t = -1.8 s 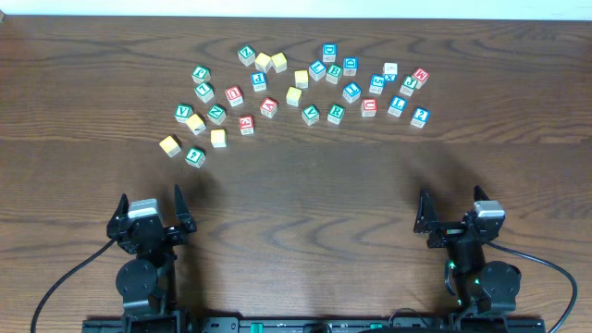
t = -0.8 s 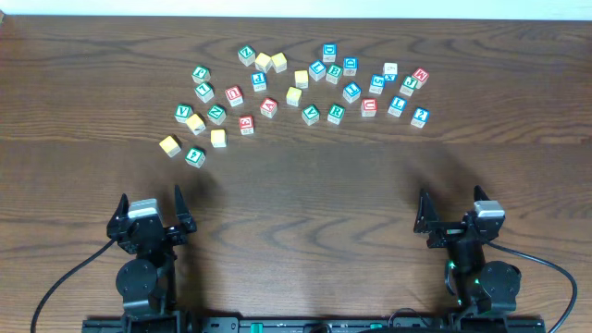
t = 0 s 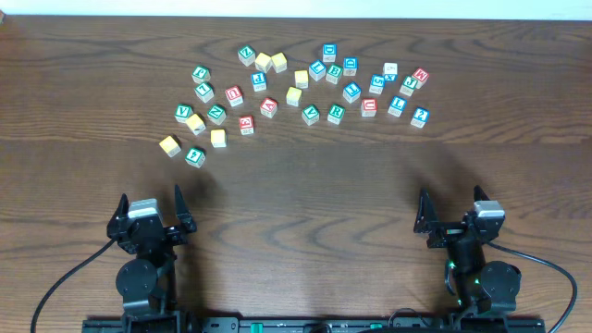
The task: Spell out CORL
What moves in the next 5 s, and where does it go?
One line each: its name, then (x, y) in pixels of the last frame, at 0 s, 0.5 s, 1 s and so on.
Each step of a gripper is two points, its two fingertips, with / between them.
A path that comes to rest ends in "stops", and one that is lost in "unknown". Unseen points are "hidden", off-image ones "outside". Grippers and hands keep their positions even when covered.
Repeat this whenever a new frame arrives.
robot's left gripper: (126, 198)/(173, 189) (125, 198)/(173, 189) (125, 198)/(173, 189) (125, 198)/(173, 189) (125, 198)/(173, 189) (125, 198)/(173, 189) (125, 198)/(173, 189) (126, 198)/(173, 189) (125, 198)/(173, 188) (129, 197)/(177, 189) (129, 165)/(179, 162)

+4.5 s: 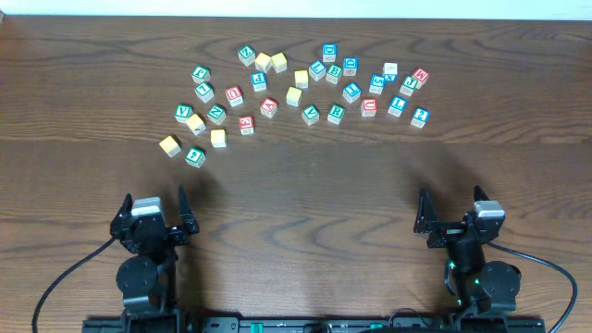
robot's left gripper: (129, 197)/(177, 189) (129, 165)/(179, 162) (146, 123)/(193, 124) (149, 128)/(195, 128) (145, 112)/(192, 113) (141, 96)/(188, 95) (146, 96)/(190, 92) (156, 94)/(200, 91) (165, 103)/(201, 97) (179, 123)/(206, 117) (200, 133)/(222, 129)
robot's right gripper: (424, 190)/(473, 187) (424, 190)/(473, 187) (424, 190)/(473, 187) (427, 186)/(477, 184) (439, 158)/(495, 155) (432, 98)/(485, 96) (419, 96)/(467, 98) (415, 88)/(461, 90) (403, 96)/(445, 97) (406, 98)/(449, 99) (406, 98)/(450, 99)

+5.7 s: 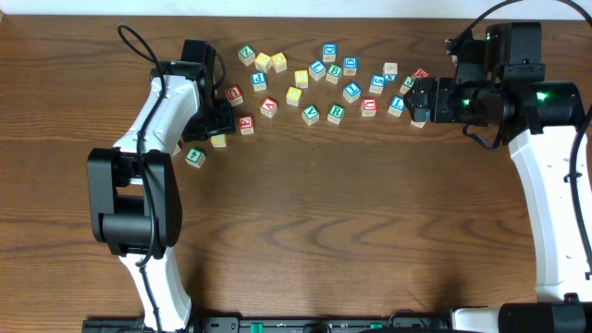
yellow letter C block: (218, 139) (218, 139) (218, 139) (218, 141) (217, 142) (230, 141) (262, 148) (280, 150) (283, 151) stops
robot's left gripper: (200, 136)/(226, 132) (202, 142)/(227, 138) (206, 140)/(225, 137) (210, 138)/(222, 137) (210, 141)/(221, 140) (214, 133)/(226, 132) (259, 147)/(271, 147) (274, 147)/(285, 147) (276, 147)/(287, 147) (279, 149)/(290, 149) (277, 149)/(292, 150)

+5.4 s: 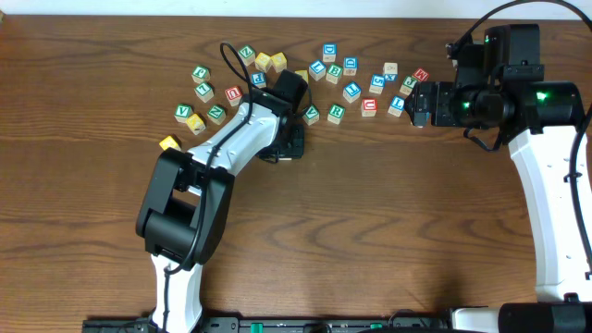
robot's left gripper: (275, 150)/(293, 151) (261, 123)/(284, 123) (220, 111)/(244, 109) (231, 62)/(257, 63) (280, 85)/(301, 90) (283, 89)/(304, 94) (279, 87)/(298, 93) (285, 91)/(296, 94) (284, 93)/(294, 96) (268, 94)/(280, 96) (296, 140)/(308, 142)

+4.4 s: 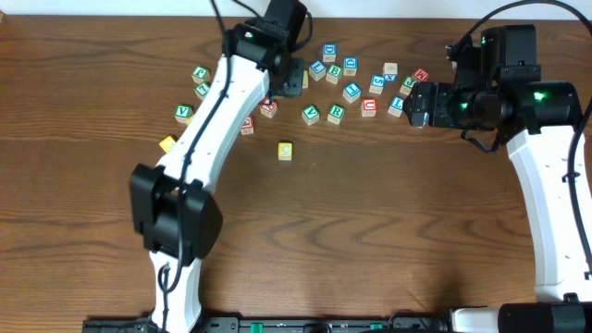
robot's left gripper: (272, 83)/(283, 84) (293, 132)/(305, 133) (300, 142)/(311, 143) (297, 143)/(307, 144) (296, 145)/(307, 146) (294, 148)/(308, 149) (289, 147)/(305, 148) (232, 108)/(252, 106) (182, 110)/(201, 105) stops
robot's right gripper: (405, 105)/(453, 109) (406, 109)/(454, 113) (406, 110)/(454, 114) (406, 110)/(454, 114) (406, 110)/(454, 115) (406, 110)/(454, 114) (406, 110)/(454, 114) (372, 91)/(412, 97) (333, 92)/(361, 101) (329, 97)/(352, 107) (325, 108)/(348, 116)

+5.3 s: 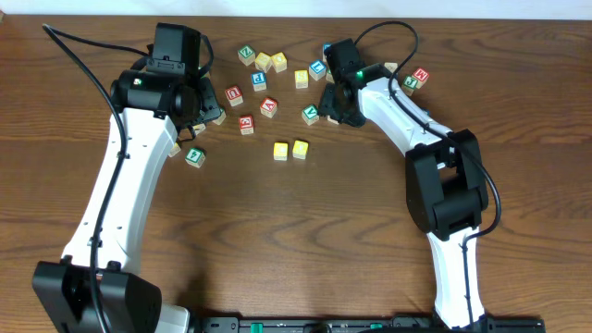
green letter R block: (336, 114) (337, 115) (339, 116) (340, 120) (327, 132) hidden hidden (318, 152) stops
robot's right gripper: (327, 110)/(346, 116) (332, 111)/(346, 115) (335, 115)/(345, 116) (340, 112)/(349, 113) (317, 139)/(326, 139) (318, 144)/(327, 145) (312, 147)/(322, 148) (314, 150)/(329, 151) (313, 130)/(332, 132) (365, 96)/(386, 102) (392, 98)/(413, 106)

